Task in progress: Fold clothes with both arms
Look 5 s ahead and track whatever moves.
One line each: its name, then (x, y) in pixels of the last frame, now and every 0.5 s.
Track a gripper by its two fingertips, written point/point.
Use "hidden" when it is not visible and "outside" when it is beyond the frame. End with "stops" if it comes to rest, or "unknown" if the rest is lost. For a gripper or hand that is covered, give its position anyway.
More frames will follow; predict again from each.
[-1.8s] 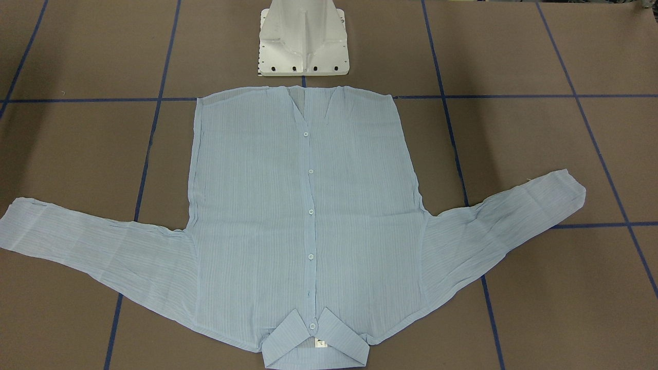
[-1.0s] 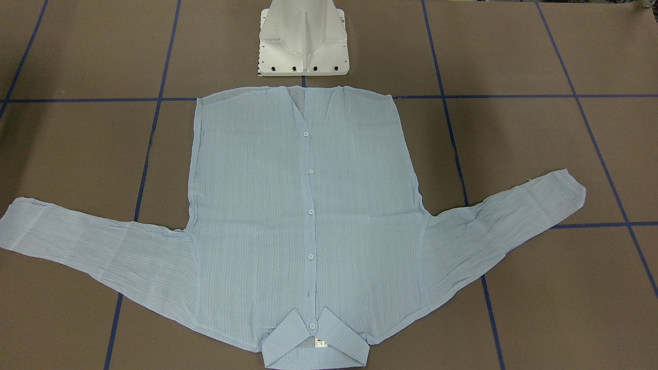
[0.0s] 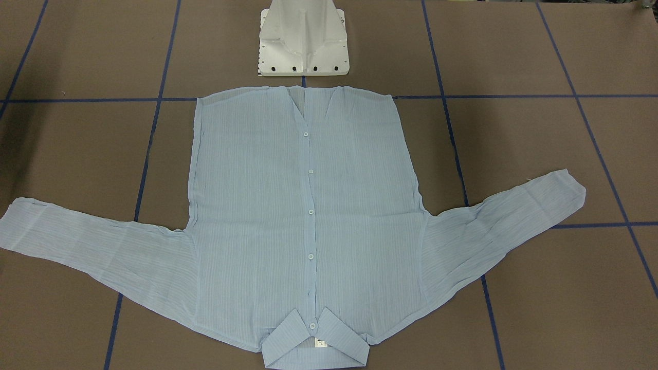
light blue button-up shirt: (299, 227) (299, 227) (299, 227) (299, 227) (299, 227) (299, 227) (303, 227) (315, 227) (327, 226) (332, 225) (336, 223)
robot's right gripper: outside outside (15, 220)/outside (17, 223)/outside (16, 224)/outside (9, 225)/(9, 225) (23, 236)/(23, 236) (73, 265)/(72, 265) (199, 262)/(199, 262) (318, 224)/(318, 224) (368, 199)/(356, 204)

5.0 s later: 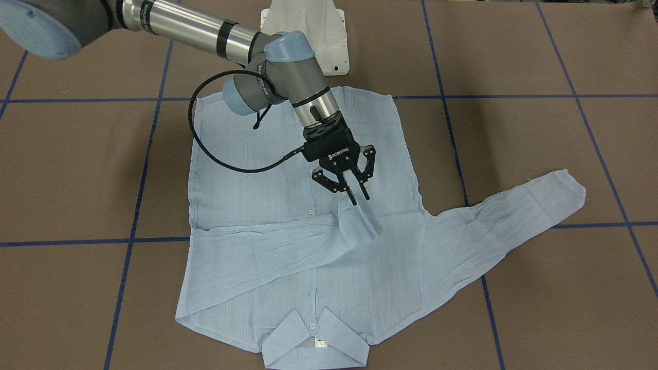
robot's left gripper: outside outside outside outside (638, 183)/(600, 175) (609, 187)/(577, 181) (589, 178)/(559, 172) (578, 177)/(550, 171) (573, 177)/(546, 171) (571, 178)/(547, 173) (563, 179)/(552, 176)
robot's right gripper: (368, 200)/(356, 204) (367, 201)/(331, 210) (287, 246)/(241, 250) (127, 256)/(73, 264) (5, 233)/outside outside stops

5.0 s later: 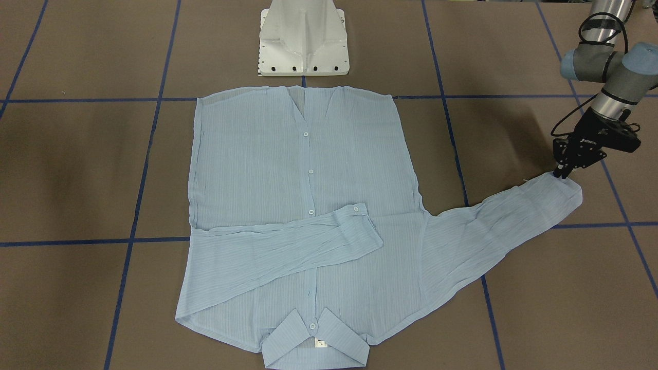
light blue button-up shirt: (336, 223) (335, 223) (333, 223) (325, 223) (315, 222) (310, 222) stops
robot's left gripper: (564, 179)/(552, 176) (554, 177)/(553, 177) (529, 178)/(529, 177) (466, 199)/(465, 199) (367, 207)/(366, 207) (303, 220)/(302, 220) (263, 199)/(262, 199) (272, 189)/(248, 178) (312, 168)/(277, 150) (375, 147)/(342, 130) (402, 125)/(370, 113)
robot's right gripper: outside outside outside outside outside outside outside outside (21, 199)/outside (115, 154)/(71, 154) (173, 128)/(135, 127)

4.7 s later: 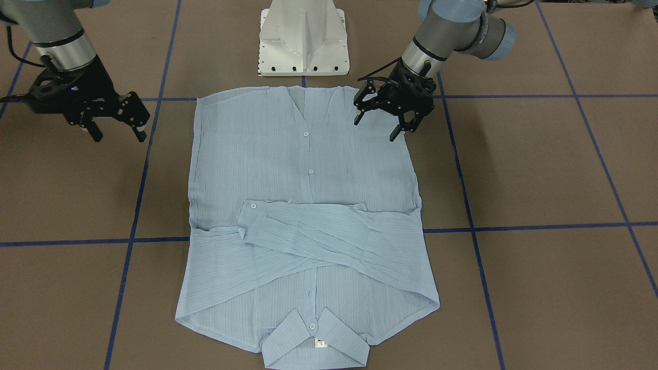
robot's left gripper: (389, 139)/(357, 124) (404, 115)/(373, 107) (401, 106)/(374, 102) (396, 107)/(380, 106) (395, 104)/(379, 102) (391, 102)/(380, 101) (384, 100)/(384, 100) (379, 95)/(379, 95) (377, 92)/(377, 92) stops
robot's right gripper: (144, 141)/(103, 140) (183, 121)/(147, 120) (188, 118)/(152, 117) (190, 117)/(154, 116) (190, 117)/(154, 116) (191, 117)/(155, 116) (192, 116)/(156, 115) (193, 110)/(161, 109) (202, 104)/(181, 104) (207, 107)/(188, 107) (208, 109)/(193, 109)

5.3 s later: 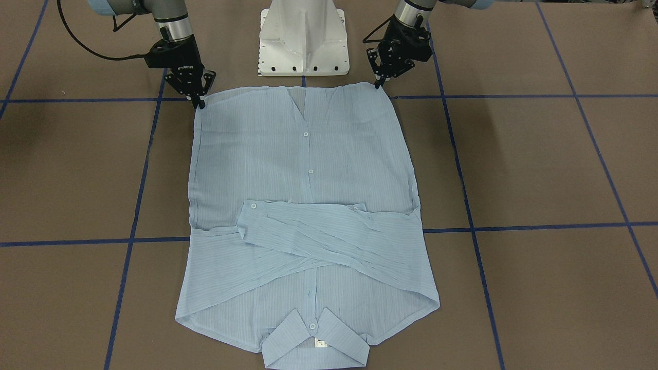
light blue button-up shirt: (306, 221) (303, 195) (300, 170) (296, 144) (297, 166) (298, 190) (298, 204) (299, 208) stops
robot's left gripper: (377, 89)/(377, 89) (376, 87)/(376, 87) (378, 49)/(378, 49) (386, 3)/(386, 2) (387, 57)/(387, 57) (400, 111)/(399, 111) (395, 188)/(395, 188) (404, 224)/(404, 224) (408, 226)/(407, 226) (421, 224)/(401, 221) (430, 191)/(393, 182)
robot's right gripper: (204, 109)/(198, 109) (197, 100)/(197, 100) (182, 45)/(182, 45) (176, 21)/(176, 21) (179, 60)/(179, 60) (173, 117)/(173, 117) (173, 188)/(173, 188) (175, 225)/(175, 225) (188, 226)/(188, 226) (186, 233)/(166, 230) (181, 236)/(138, 232)

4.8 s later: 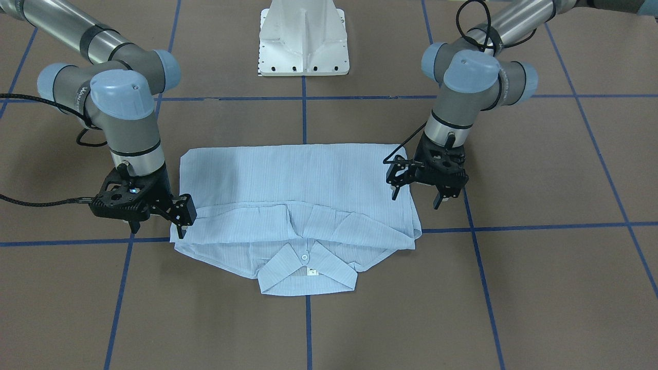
light blue button-up shirt: (297, 210) (297, 210) (297, 210) (297, 210) (302, 211) (323, 220) (369, 241) (399, 254) stops
robot's left gripper: (432, 207)/(395, 199) (420, 161)/(387, 153) (408, 151)/(379, 145) (394, 151)/(380, 148) (392, 153)/(392, 153) (445, 187)/(445, 187) (511, 263)/(510, 263) (522, 323)/(522, 323) (548, 325)/(517, 319) (559, 322)/(510, 313) (558, 320)/(510, 310)
robot's right gripper: (181, 237)/(142, 232) (180, 237)/(137, 232) (180, 237)/(138, 232) (181, 237)/(138, 232) (182, 236)/(139, 231) (185, 235)/(143, 230) (191, 233)/(149, 229) (203, 231)/(161, 228) (271, 246)/(234, 234) (316, 250)/(284, 233) (327, 254)/(297, 239)

